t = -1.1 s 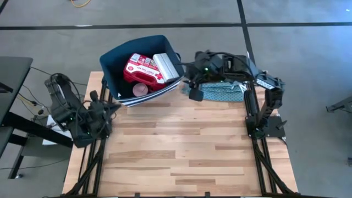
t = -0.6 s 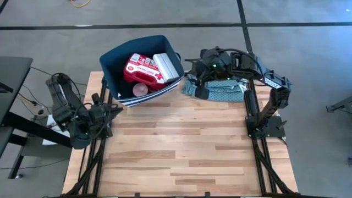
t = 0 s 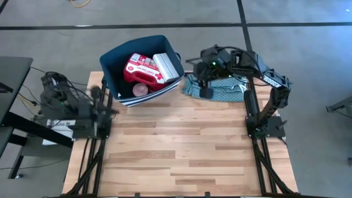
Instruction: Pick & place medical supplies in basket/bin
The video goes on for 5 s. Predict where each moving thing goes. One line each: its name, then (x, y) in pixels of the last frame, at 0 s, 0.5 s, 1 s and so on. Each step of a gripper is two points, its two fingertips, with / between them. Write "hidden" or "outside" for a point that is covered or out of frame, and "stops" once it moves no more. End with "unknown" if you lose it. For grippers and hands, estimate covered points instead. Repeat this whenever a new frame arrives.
robot's left gripper: (121, 112)/(121, 112) (121, 115)/(120, 115) (130, 121)/(130, 121) (134, 125)/(134, 125) (126, 121)/(126, 121) (117, 118)/(117, 119) (126, 121)/(126, 122) (131, 125)/(131, 125) (134, 128)/(134, 128) stops
robot's right gripper: (191, 80)/(191, 75) (209, 91)/(208, 86) (215, 106)/(212, 102) (217, 112)/(215, 107) (215, 116)/(213, 112) (218, 112)/(216, 108) (219, 110)/(218, 107) (220, 111)/(218, 107) (218, 108)/(217, 105) (221, 116)/(219, 113) (227, 119)/(224, 116)

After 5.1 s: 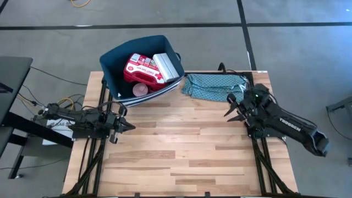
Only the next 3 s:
robot's right gripper: (227, 120)/(224, 117) (218, 114)/(217, 110) stops

